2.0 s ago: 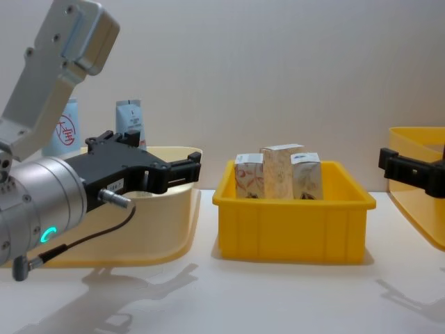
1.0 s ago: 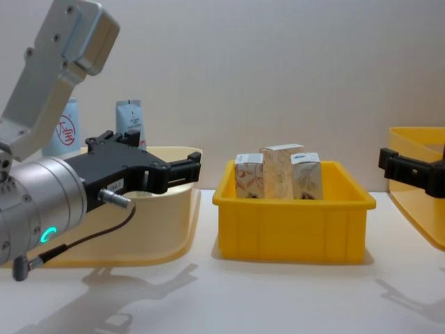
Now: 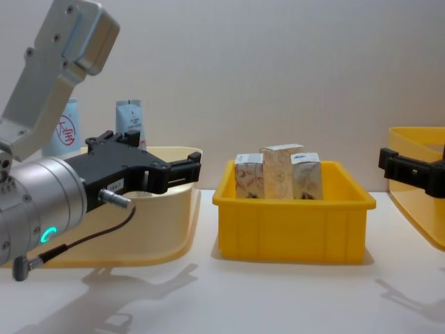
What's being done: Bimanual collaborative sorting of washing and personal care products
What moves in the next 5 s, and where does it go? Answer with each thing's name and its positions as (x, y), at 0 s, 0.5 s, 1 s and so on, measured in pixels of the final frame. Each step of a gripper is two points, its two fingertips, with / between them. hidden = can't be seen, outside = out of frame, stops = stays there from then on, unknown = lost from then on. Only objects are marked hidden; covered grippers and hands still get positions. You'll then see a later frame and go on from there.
blue and white cosmetic tube: (133, 161) (133, 161) (133, 161) (133, 161) (133, 161) (133, 161) (134, 161) (135, 160) (138, 145) (150, 120) (169, 90)
left gripper: (134, 136)/(196, 159) (125, 136)/(186, 156) (109, 138)/(170, 154) (94, 133)/(154, 144) (99, 132)/(156, 140) (108, 138)/(163, 146) (120, 141)/(161, 149) (136, 144)/(152, 148) (141, 128)/(151, 131) (153, 98)/(164, 101) (172, 64)/(184, 66)

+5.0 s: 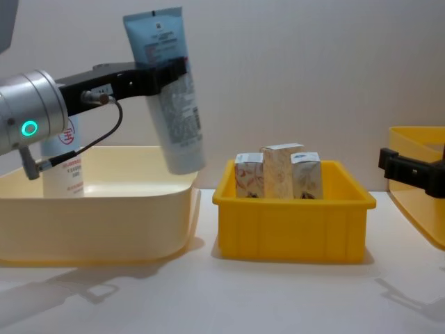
blue and white cosmetic tube: (169, 90) (210, 78) (266, 83) (286, 94) (296, 101) (298, 103) stops
left gripper: (172, 64)/(184, 66) (210, 49)/(222, 49) (267, 50)/(281, 51) (290, 62)/(304, 64) (302, 69)/(316, 71) (304, 71)/(318, 73) stops
right gripper: (383, 158)/(444, 151) (383, 158)/(444, 151) (383, 158)/(444, 151) (383, 158)/(444, 151) (385, 158)/(444, 150) (393, 153)/(444, 143) (389, 151)/(432, 137) (362, 157)/(401, 139) (336, 163)/(370, 141) (306, 167)/(342, 142) (279, 170)/(319, 145)

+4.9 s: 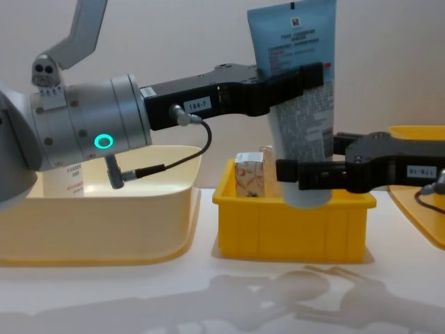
blue and white cosmetic tube: (299, 103) (298, 104) (297, 105) (311, 97) (347, 78) (397, 49) (427, 28) hidden hidden hidden hidden
left gripper: (305, 71)/(320, 74) (303, 70)/(324, 74) (301, 69)/(327, 75) (295, 66)/(334, 78) stops
right gripper: (280, 170)/(322, 144) (275, 169)/(309, 147) (270, 167)/(296, 150) (283, 159)/(307, 144) (316, 142)/(340, 128) (364, 114)/(388, 101) (394, 93)/(419, 82) outside outside outside outside

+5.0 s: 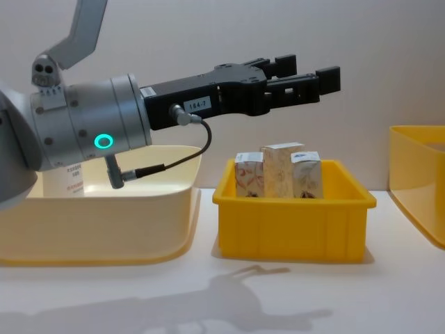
left gripper: (293, 65)/(337, 79) (293, 65)/(337, 79) (293, 65)/(337, 79) (293, 65)/(337, 79) (292, 66)/(336, 80) (287, 71)/(332, 86) (264, 94)/(312, 110) (232, 114)/(284, 132) (196, 127)/(252, 146) (159, 134)/(218, 155) (141, 136)/(202, 158)
right gripper: outside outside outside outside outside outside (409, 142)/(444, 138) (383, 158)/(444, 151) (387, 159)/(444, 151) (385, 157)/(443, 146) (369, 159)/(426, 146)

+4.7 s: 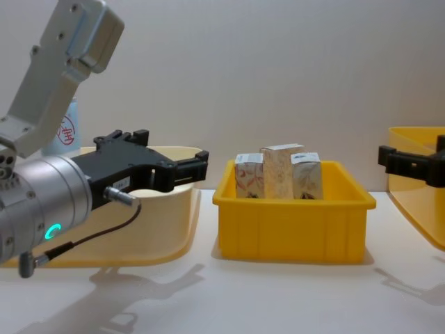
white patterned soap box with blue logo: (307, 193) (307, 193) (307, 193) (307, 193) (307, 193) (307, 193) (306, 192) (305, 192) (301, 192) (304, 183) (322, 143)
left gripper: (143, 136)/(204, 158) (140, 136)/(201, 158) (137, 136)/(198, 158) stops
right gripper: (382, 155)/(442, 143) (360, 161)/(416, 148) (337, 168)/(390, 152) (316, 173)/(365, 156) (300, 175)/(346, 158) (291, 177)/(335, 160) (288, 178)/(328, 162) (284, 179)/(321, 164) (287, 178)/(315, 166) (296, 168)/(319, 159) (315, 129)/(339, 121)

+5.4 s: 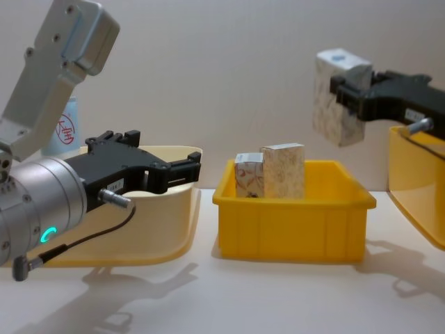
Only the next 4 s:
white patterned soap box with blue logo: (341, 97) (389, 53) (439, 62) (444, 80) hidden hidden hidden hidden hidden
right gripper: (334, 85)/(359, 77) (380, 40)/(406, 34) (427, 47)/(444, 42) outside outside outside outside outside (439, 125)/(444, 122)

